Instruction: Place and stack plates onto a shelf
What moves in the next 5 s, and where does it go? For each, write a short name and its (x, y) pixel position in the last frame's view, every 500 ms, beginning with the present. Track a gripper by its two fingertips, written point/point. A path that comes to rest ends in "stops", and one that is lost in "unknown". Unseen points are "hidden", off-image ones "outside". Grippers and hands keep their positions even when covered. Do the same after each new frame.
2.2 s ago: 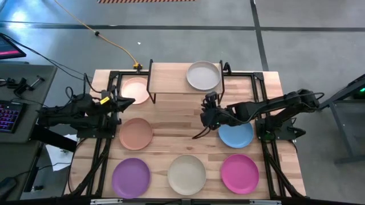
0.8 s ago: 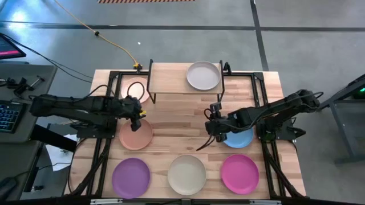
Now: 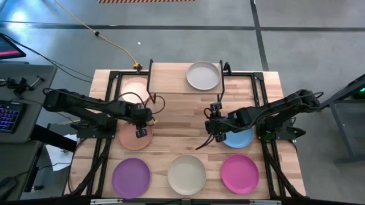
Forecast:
terracotta plate: (136, 134) (136, 134) (136, 134) (136, 134) (137, 134) (140, 136) (144, 137) (149, 137) (153, 136) (158, 136) (170, 122)
robot's left gripper: (146, 122)/(146, 125) (147, 122)/(147, 125) (147, 121)/(147, 124) (147, 120)/(147, 122) (148, 120)/(148, 123) (148, 120)/(148, 123) (149, 122)/(149, 124) (150, 122)/(149, 124) (150, 122)/(150, 122) (158, 118)/(158, 118) (168, 105)/(168, 105)
robot's right gripper: (208, 122)/(207, 119) (208, 124)/(207, 120) (208, 124)/(207, 120) (208, 124)/(207, 120) (208, 124)/(207, 120) (208, 124)/(207, 120) (208, 124)/(208, 120) (208, 124)/(208, 120) (208, 124)/(208, 120) (208, 122)/(208, 119) (204, 115)/(205, 111)

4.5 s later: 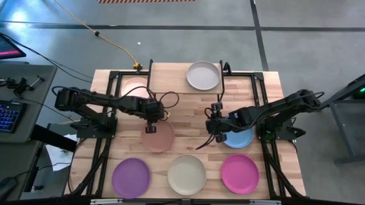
terracotta plate: (158, 136) (170, 122) (180, 110) (183, 104) (187, 97) (187, 98) (188, 98) (188, 97) (189, 97) (191, 94) (192, 90)
robot's left gripper: (158, 118)/(158, 118) (168, 105)/(168, 105) (173, 92)/(173, 92) (174, 88)/(174, 88) (176, 83)/(176, 83) (176, 83)/(176, 83) (177, 83)/(177, 83) (178, 83)/(178, 83) (179, 83)/(179, 83) (180, 81)/(180, 81) (180, 79)/(180, 80)
robot's right gripper: (208, 122)/(208, 119) (204, 115)/(205, 111) (199, 104)/(201, 100) (198, 99)/(200, 95) (200, 94)/(201, 93) (198, 95)/(200, 93) (200, 90)/(202, 87) (200, 88)/(202, 86) (203, 86)/(203, 86) (204, 81)/(204, 81) (205, 77)/(205, 77)

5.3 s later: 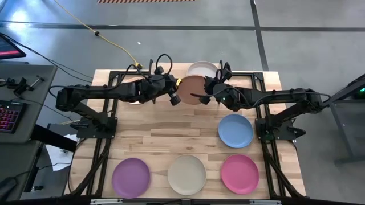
terracotta plate: (192, 90) (193, 89) (198, 81) (204, 65) (204, 69) (204, 71) (204, 74) (203, 76) stops
robot's left gripper: (180, 80)/(181, 82) (181, 78)/(182, 80) (179, 77)/(181, 80) (178, 79)/(179, 82) (176, 84)/(177, 87) (174, 84)/(176, 87) (174, 84)/(176, 87) (174, 84)/(176, 87) (166, 79)/(167, 81) stops
robot's right gripper: (205, 77)/(205, 77) (205, 77)/(205, 77) (210, 69)/(210, 69) (219, 54)/(219, 54) (217, 58)/(217, 58) (216, 60)/(216, 60) (216, 64)/(216, 64) (214, 66)/(216, 64) (215, 67)/(218, 65) (221, 68)/(224, 65) (218, 72)/(221, 69)

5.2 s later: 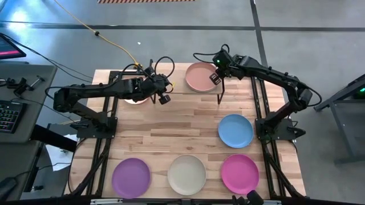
robot's left gripper: (165, 79)/(167, 82) (153, 80)/(154, 82) (146, 82)/(147, 84) (128, 81)/(130, 83) (130, 95)/(131, 97) (125, 99)/(127, 101) (130, 100)/(132, 101) (128, 99)/(130, 99) (119, 103)/(122, 102) (121, 101)/(123, 100) (122, 101)/(124, 100)
robot's right gripper: (220, 70)/(222, 68) (217, 74)/(220, 71) (215, 81)/(218, 77) (215, 80)/(218, 77) (215, 80)/(218, 77) (215, 82)/(217, 78) (214, 83)/(216, 80) (212, 87)/(213, 83) (211, 89)/(212, 86) stops

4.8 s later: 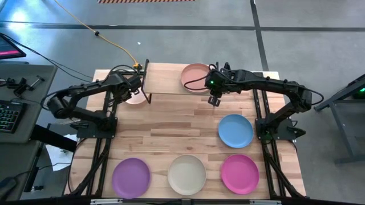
pale pink plate: (135, 91) (135, 91) (135, 91) (135, 91) (135, 92) (136, 93) (133, 93) (129, 91) (125, 88) (122, 84) (121, 79)
robot's left gripper: (122, 100)/(124, 99) (124, 100)/(126, 99) (122, 100)/(124, 99) (123, 101)/(125, 100) (123, 101)/(123, 101) (122, 100)/(122, 100) (117, 98)/(117, 98) (112, 95)/(112, 95) (109, 93)/(109, 93) (106, 90)/(106, 90) (104, 87)/(104, 87)

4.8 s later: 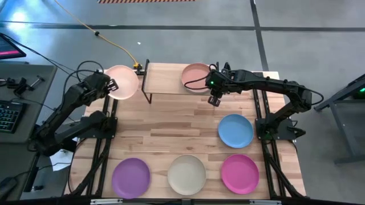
pale pink plate: (121, 82) (120, 76) (124, 73) (131, 72) (139, 69) (151, 66) (164, 63) (177, 61) (190, 66) (192, 68) (195, 70)
robot's left gripper: (105, 89)/(105, 89) (104, 81)/(104, 81) (108, 76)/(108, 76) (113, 71)/(113, 71) (122, 67)/(122, 67) (134, 62)/(134, 62) (150, 58)/(150, 58) (163, 54)/(163, 54) (176, 57)/(176, 57) (182, 59)/(182, 59) (183, 60)/(183, 60)
robot's right gripper: (212, 91)/(214, 87) (212, 91)/(214, 87) (211, 90)/(213, 86) (211, 90)/(212, 87) (211, 89)/(213, 86) (214, 90)/(216, 87) (214, 91)/(216, 87) (215, 97)/(217, 94) (216, 104)/(217, 100) stops

